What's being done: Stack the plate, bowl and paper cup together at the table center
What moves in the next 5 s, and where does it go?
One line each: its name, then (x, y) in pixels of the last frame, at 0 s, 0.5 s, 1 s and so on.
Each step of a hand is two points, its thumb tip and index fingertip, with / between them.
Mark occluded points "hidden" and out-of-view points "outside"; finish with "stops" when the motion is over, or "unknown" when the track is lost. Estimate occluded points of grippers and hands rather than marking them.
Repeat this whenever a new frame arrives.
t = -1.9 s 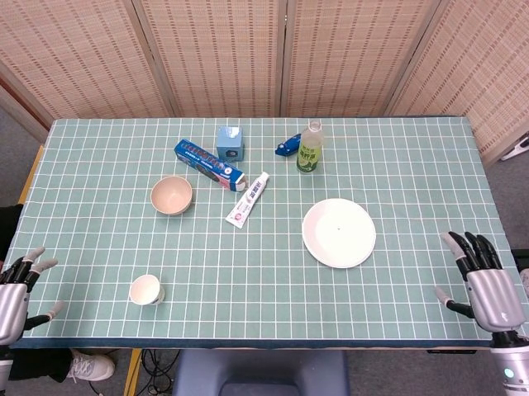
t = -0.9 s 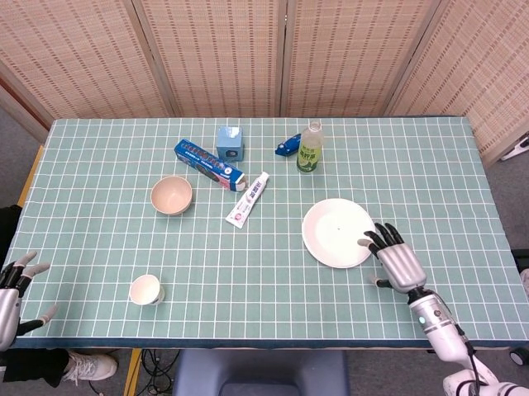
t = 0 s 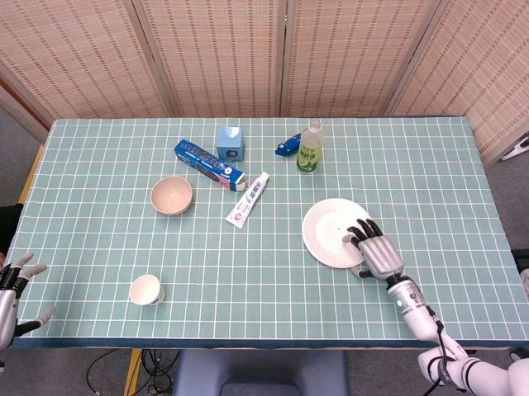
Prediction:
white plate: (339, 233) (336, 226) (331, 217) (326, 214) (286, 226) (236, 247) (222, 252) (226, 258) (241, 264) stops
left robot hand: (54, 309)/(46, 266) (52, 308)/(45, 266) (52, 308)/(44, 266) (54, 308)/(45, 266) (53, 308)/(45, 266) (50, 309)/(41, 266) (45, 310)/(38, 268) (45, 311)/(37, 269) (49, 313)/(41, 270) (61, 299)/(58, 257) (76, 280)/(79, 240)
right robot hand: (351, 267)/(344, 240) (347, 259)/(339, 239) (342, 245)/(336, 233) (335, 233)/(333, 227) (298, 238)/(295, 233) (251, 253)/(247, 247) (235, 256)/(231, 251) (244, 266)/(219, 240) (281, 283)/(244, 244) (323, 279)/(298, 233) (365, 270)/(355, 217)

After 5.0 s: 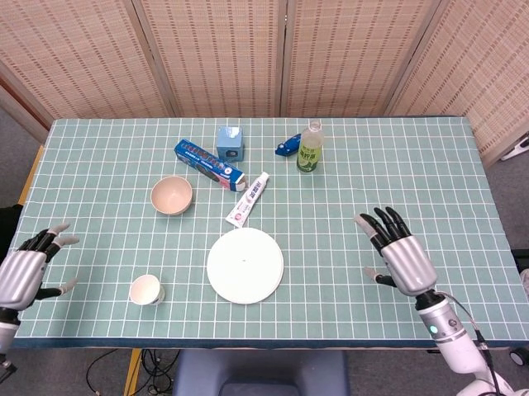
pink bowl: (171, 196) (171, 196) (171, 196) (171, 196) (172, 195) (176, 195) (189, 208) (214, 240) (238, 259) (247, 262) (244, 261)
left robot hand: (76, 280)/(79, 240) (117, 249)/(126, 214) (147, 230)/(158, 201) (158, 223)/(166, 202) (164, 218)/(168, 206) (168, 216)/(171, 209) (175, 229)/(179, 222) (194, 260)/(200, 252) (217, 277)/(225, 267) (227, 280)/(238, 267) (218, 277)/(235, 258)
right robot hand: (365, 270)/(355, 217) (379, 270)/(374, 216) (386, 268)/(382, 214) (389, 266)/(385, 212) (391, 266)/(389, 212) (393, 266)/(390, 211) (392, 265)/(390, 211) (392, 266)/(390, 211) (395, 266)/(393, 211) (398, 266)/(396, 211) (399, 264)/(398, 209)

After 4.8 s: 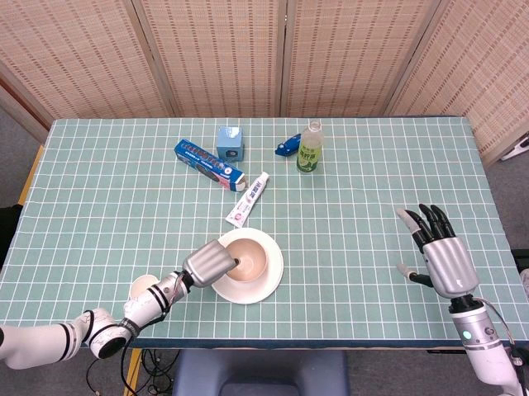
white paper cup: (147, 290) (147, 290) (147, 290) (147, 290) (147, 290) (147, 290) (149, 287) (163, 273) (200, 260) (238, 260) (247, 255)
left robot hand: (224, 279)/(236, 264) (208, 275)/(234, 249) (162, 279)/(192, 243) (149, 314)/(185, 269) (145, 314)/(178, 269) (145, 310)/(173, 271) (149, 304)/(167, 275) (164, 290)/(180, 264) (202, 276)/(217, 252) (238, 275)/(254, 252) (246, 272)/(265, 246)

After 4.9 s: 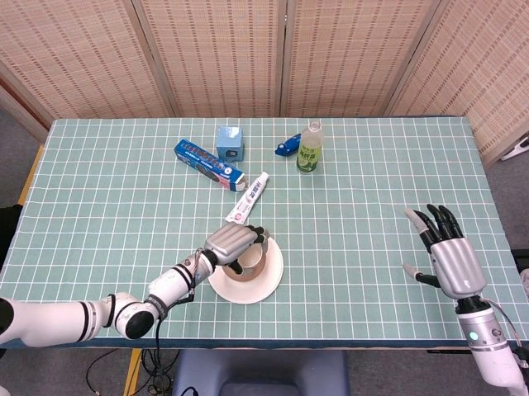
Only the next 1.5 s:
left robot hand: (246, 271)/(264, 247) (243, 274)/(267, 242) (207, 250)/(223, 200) (120, 252)/(122, 200)
right robot hand: (403, 266)/(405, 210) (403, 265)/(407, 210) (410, 264)/(412, 207) (422, 266)/(427, 210)

